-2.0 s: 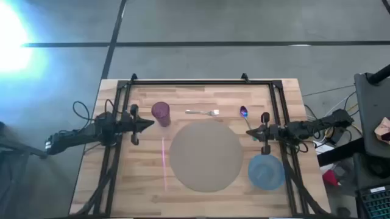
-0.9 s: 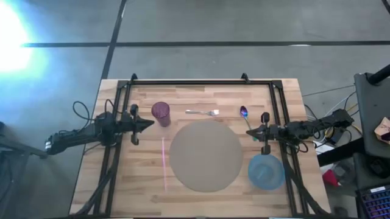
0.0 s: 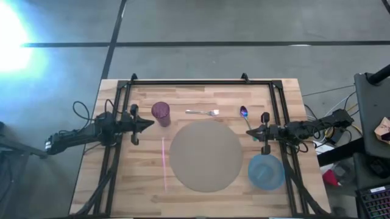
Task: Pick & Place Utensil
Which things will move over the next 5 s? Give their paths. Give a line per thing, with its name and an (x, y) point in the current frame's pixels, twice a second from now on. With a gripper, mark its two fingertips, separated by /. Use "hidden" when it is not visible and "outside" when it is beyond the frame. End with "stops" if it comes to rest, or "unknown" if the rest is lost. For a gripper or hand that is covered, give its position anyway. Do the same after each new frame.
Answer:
robot's right gripper: (246, 132)/(246, 132) (246, 132)/(246, 132) (246, 132)/(246, 132) (246, 132)/(246, 132) (246, 132)/(246, 132) (246, 132)/(246, 132) (246, 132)/(246, 132) (246, 132)/(246, 132) (246, 131)/(246, 131) (249, 129)/(249, 123) (260, 119)/(260, 111)

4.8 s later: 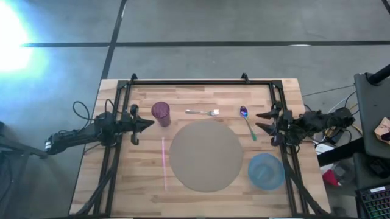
blue plastic bowl: (266, 172) (266, 172) (266, 172) (266, 172) (266, 172) (266, 172) (266, 172) (265, 173) (263, 176) (253, 175) (230, 155)
robot's right gripper: (255, 123)/(256, 116) (262, 118)/(262, 110) (261, 130)/(261, 121) (257, 146)/(256, 137) (256, 154)/(254, 146) (256, 160)/(253, 153) (254, 162)/(251, 155) (254, 161)/(252, 158) (255, 160)/(255, 160) (251, 157)/(251, 157) (237, 140)/(237, 140)

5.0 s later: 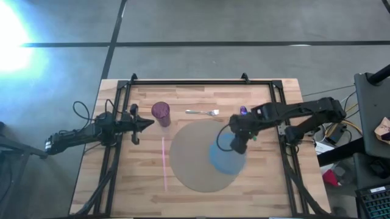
blue plastic bowl: (228, 154) (218, 131) (211, 142) (208, 150) (206, 153) stops
robot's right gripper: (236, 139)/(236, 138) (232, 124)/(232, 124) (226, 136)/(226, 136) (221, 143)/(222, 142) (219, 145)/(219, 145) (219, 144)/(219, 144) (219, 144)/(219, 143) (218, 145)/(220, 143) (217, 142)/(220, 138) (220, 129)/(222, 124) (228, 113)/(230, 108)

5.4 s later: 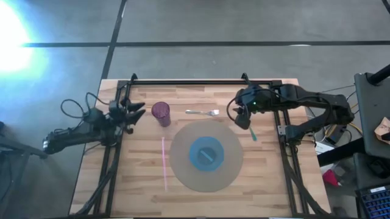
robot's left gripper: (148, 105)/(149, 110) (145, 94)/(149, 98) (147, 97)/(153, 100) (151, 100)/(157, 103) (153, 103)/(159, 106) (156, 107)/(160, 109) (158, 108)/(158, 108) (159, 108)/(159, 108) (159, 106)/(159, 106) (162, 109)/(162, 110) (163, 115)/(163, 115)

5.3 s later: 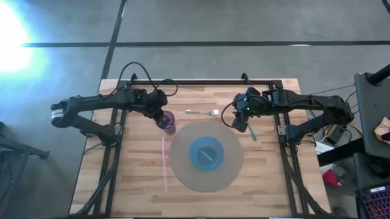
robot's left gripper: (162, 114)/(162, 114) (164, 114)/(164, 115) (164, 114)/(164, 115) (163, 115)/(164, 115) (163, 115)/(164, 116) (162, 114)/(165, 117) (163, 108)/(166, 113) (162, 101)/(165, 106) (166, 111)/(168, 117) (168, 130)/(169, 137) (168, 144)/(167, 151)
robot's right gripper: (234, 113)/(236, 108) (233, 113)/(236, 108) (234, 113)/(236, 108) (234, 113)/(236, 108) (234, 113)/(236, 108) (234, 113)/(236, 108) (234, 112)/(236, 108) (241, 112)/(243, 108) (246, 117)/(249, 113) (249, 122)/(253, 118) (247, 116)/(253, 111)

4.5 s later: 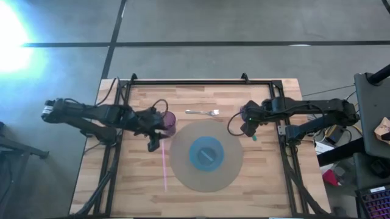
robot's left gripper: (168, 130)/(169, 137) (168, 144)/(167, 151) (169, 143)/(168, 150) stops
robot's right gripper: (249, 122)/(253, 118) (247, 116)/(253, 111) (241, 107)/(247, 103) (243, 105)/(247, 100) (244, 109)/(247, 103) (243, 111)/(246, 106) (242, 114)/(243, 109) (242, 112)/(244, 108) (241, 111)/(243, 107) (242, 113)/(244, 109) (243, 112)/(243, 111)

